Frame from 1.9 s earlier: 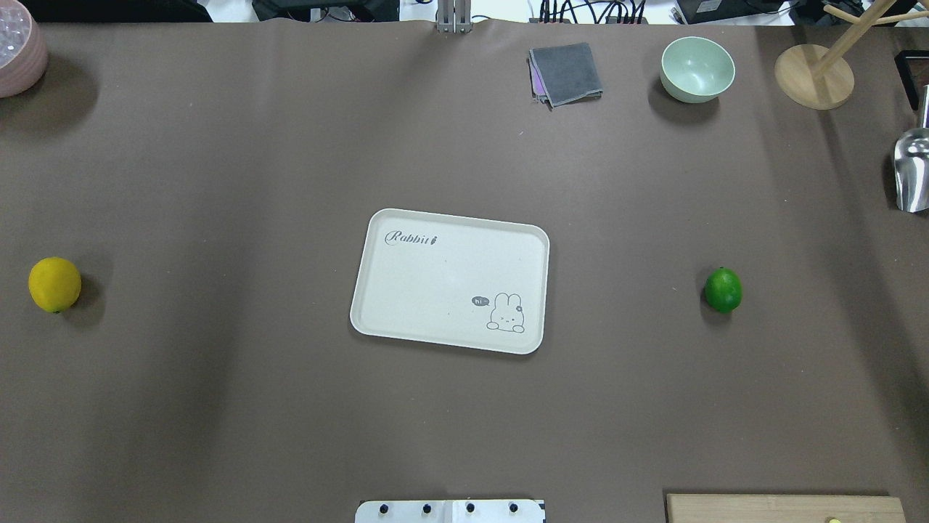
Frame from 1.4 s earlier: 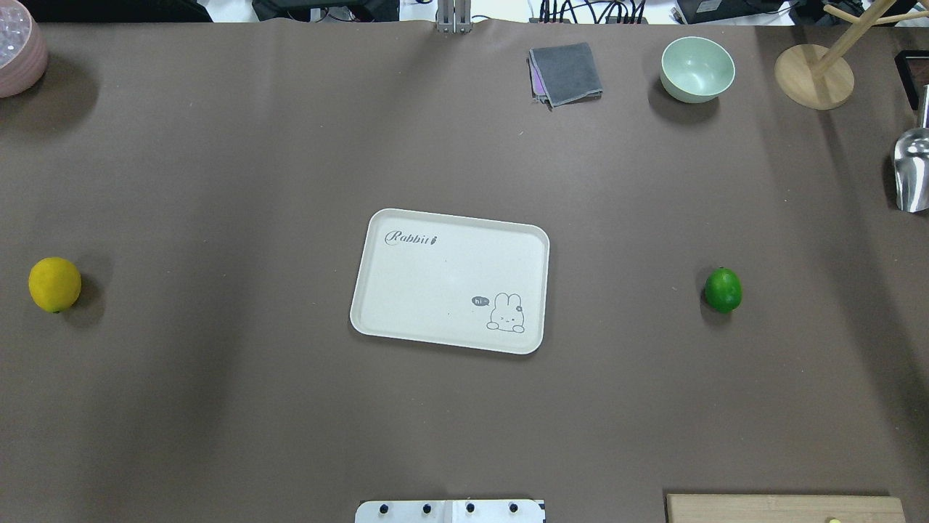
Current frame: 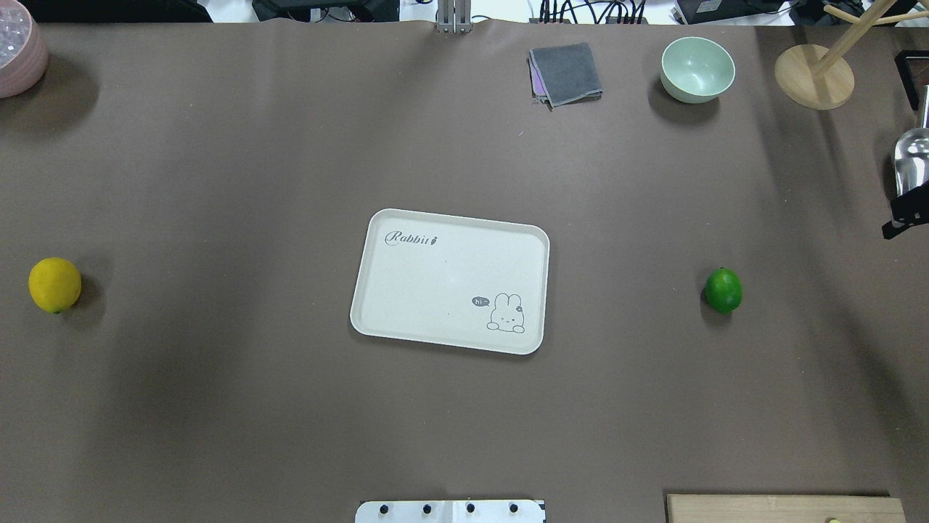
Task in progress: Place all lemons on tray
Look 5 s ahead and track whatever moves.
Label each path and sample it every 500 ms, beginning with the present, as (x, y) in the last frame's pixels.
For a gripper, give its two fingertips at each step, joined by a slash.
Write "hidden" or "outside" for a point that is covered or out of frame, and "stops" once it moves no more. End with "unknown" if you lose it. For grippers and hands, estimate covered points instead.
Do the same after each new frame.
yellow lemon: (55, 285) (55, 285) (55, 285) (55, 285) (56, 285) (60, 280) (81, 242) (101, 204) (128, 165) (208, 142) (289, 158)
green lime: (723, 291) (723, 291) (723, 291) (723, 291) (723, 291) (723, 290) (697, 280) (670, 271) (639, 261) (573, 250) (524, 246)
robot's left gripper: outside outside/(22, 247) outside/(56, 256) (20, 277)/(75, 268) (38, 286)/(87, 278) (51, 286)/(88, 280) (61, 289)/(97, 282) (71, 230)/(109, 224) (116, 169)/(157, 164) (197, 150)/(238, 143) (275, 166)/(316, 156)
robot's right gripper: (887, 235)/outside (807, 245)/(865, 257) (738, 272)/(794, 276) (713, 283)/(766, 284) (705, 286)/(755, 286) (707, 288)/(737, 288) (704, 285)/(732, 285) (686, 267)/(715, 270) (623, 257)/(652, 261) (556, 245)/(585, 249) (505, 243)/(535, 246)

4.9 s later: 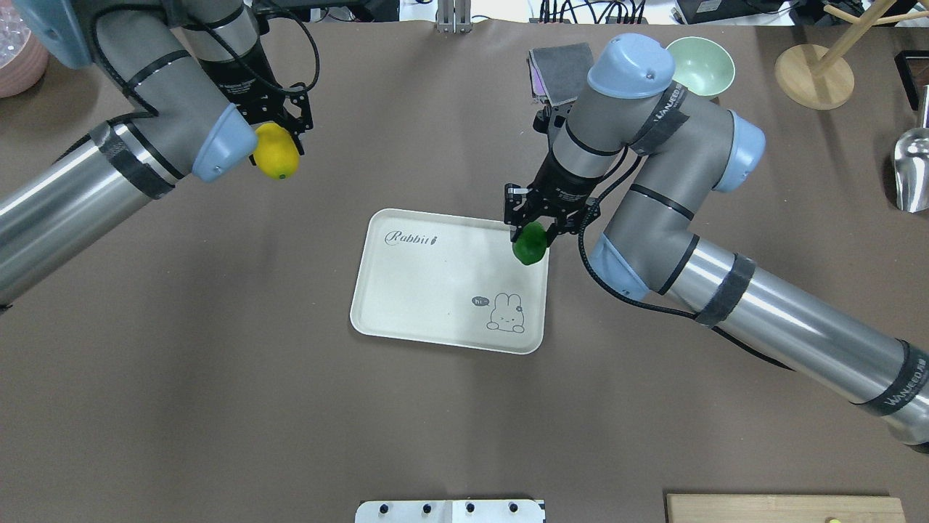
yellow lemon: (274, 151) (340, 182) (381, 230) (390, 254) (392, 272) stops
green lime: (530, 243) (504, 259) (480, 255) stops
robot's left gripper: (260, 162)/(300, 153) (325, 190)/(364, 179) (364, 232)/(403, 222) (384, 271)/(421, 262) (376, 280)/(412, 271) (366, 273)/(418, 259) (308, 227)/(363, 213) (126, 187)/(187, 178) outside/(18, 182) outside outside
robot's right gripper: (515, 240)/(544, 244) (491, 251)/(522, 254) (507, 224)/(558, 231) (559, 214)/(609, 224) (590, 209)/(637, 219) (649, 223)/(696, 231) (722, 235)/(769, 243) (803, 229)/(850, 235) (880, 235)/outside outside outside

